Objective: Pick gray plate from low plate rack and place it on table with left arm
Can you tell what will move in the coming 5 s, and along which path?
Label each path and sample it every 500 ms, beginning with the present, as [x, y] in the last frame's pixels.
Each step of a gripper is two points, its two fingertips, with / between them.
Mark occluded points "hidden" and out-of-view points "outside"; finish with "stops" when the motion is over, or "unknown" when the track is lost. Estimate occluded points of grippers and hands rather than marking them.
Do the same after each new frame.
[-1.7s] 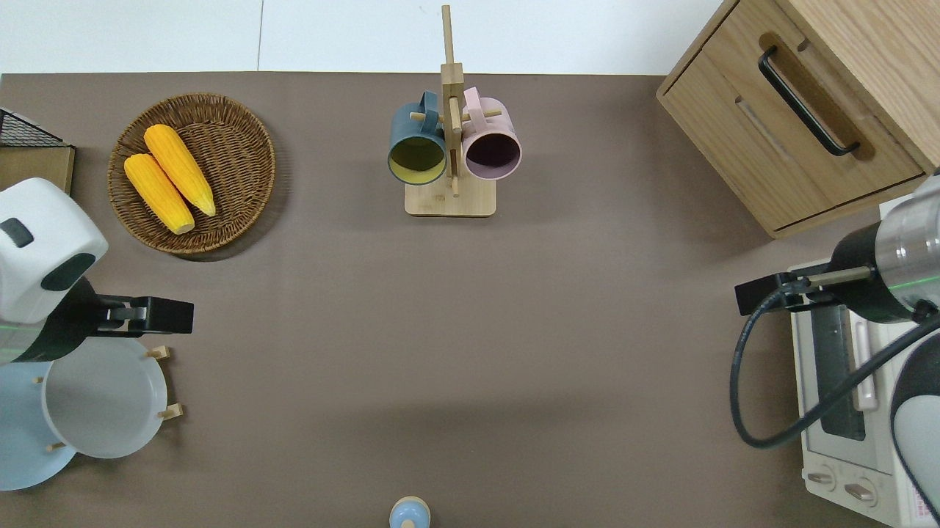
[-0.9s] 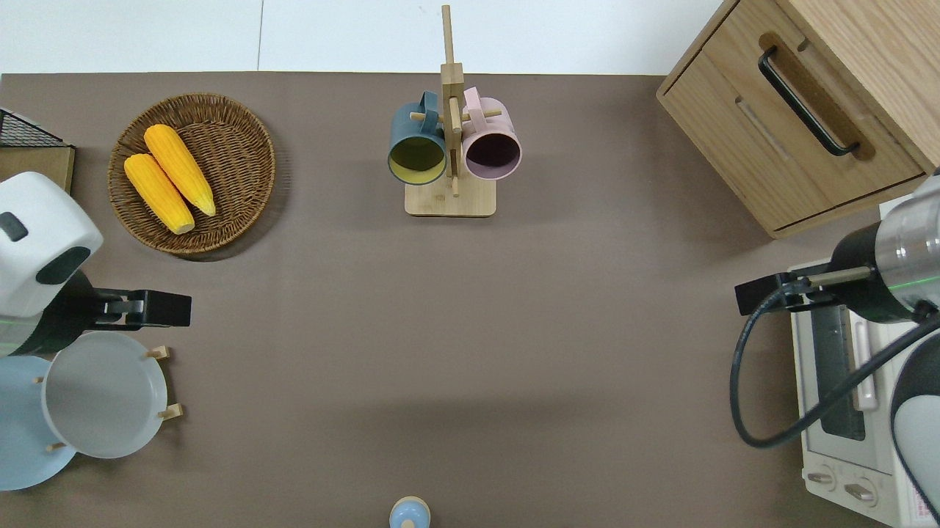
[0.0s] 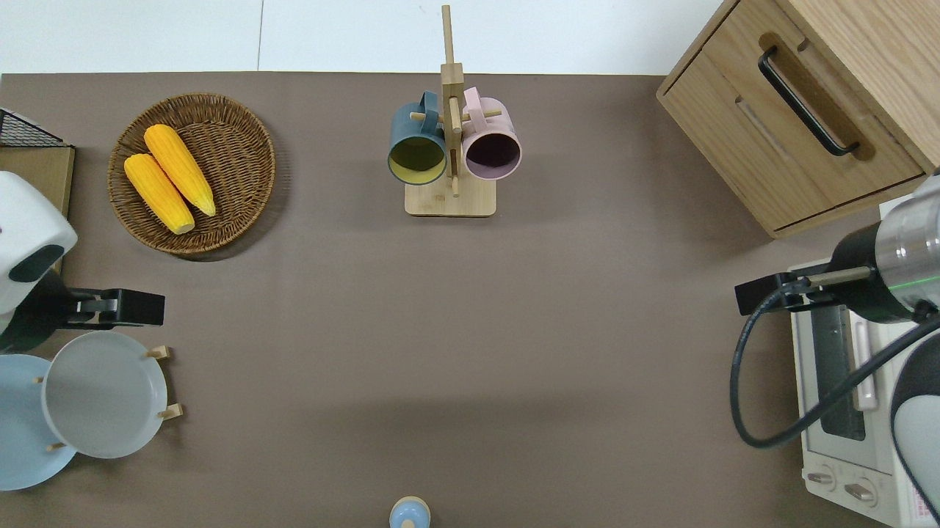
gray plate: [104, 395] [104, 395] [104, 395] [104, 395] [104, 395] [104, 395] [104, 394] [103, 393] [92, 391] [58, 382] [101, 380]
left gripper: [162, 309]/[160, 309] [75, 325]/[73, 325] [34, 342]/[32, 342] [61, 360]/[60, 360] [79, 373]/[78, 372] [94, 384]/[94, 382] [96, 387]/[95, 386] [87, 385]/[86, 385] [76, 382]/[75, 382] [34, 372]/[34, 372] [76, 371]/[75, 371]

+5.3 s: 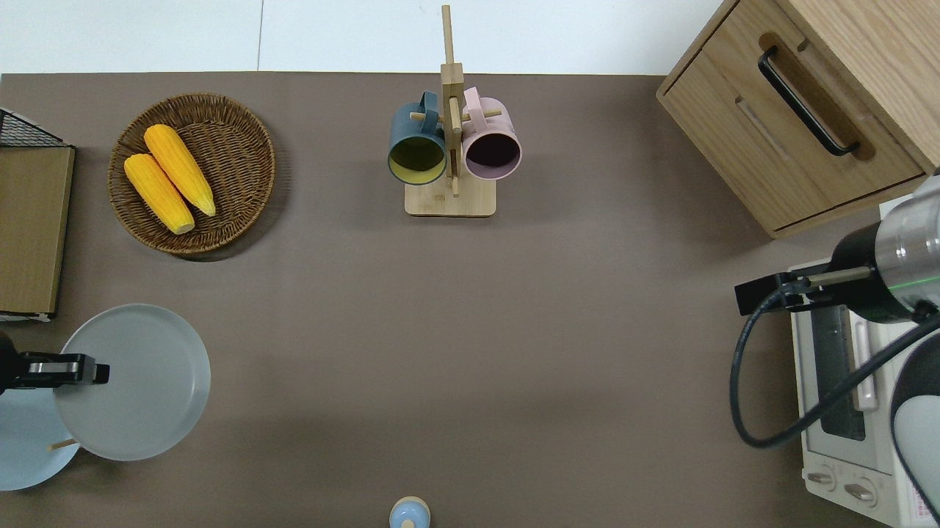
gray plate: [132, 381] [191, 392] [226, 396] [244, 400] [253, 404] [260, 404] [265, 403] [267, 400] stops
left gripper: [107, 374]/[106, 374] [166, 384]/[165, 382] [202, 388]/[201, 387] [223, 392]/[222, 392] [234, 395]/[231, 395] [241, 395]/[237, 397] [243, 393]/[239, 396] [229, 379]/[224, 382] [214, 366]/[210, 367] [167, 343]/[164, 343] [141, 325]/[138, 325]

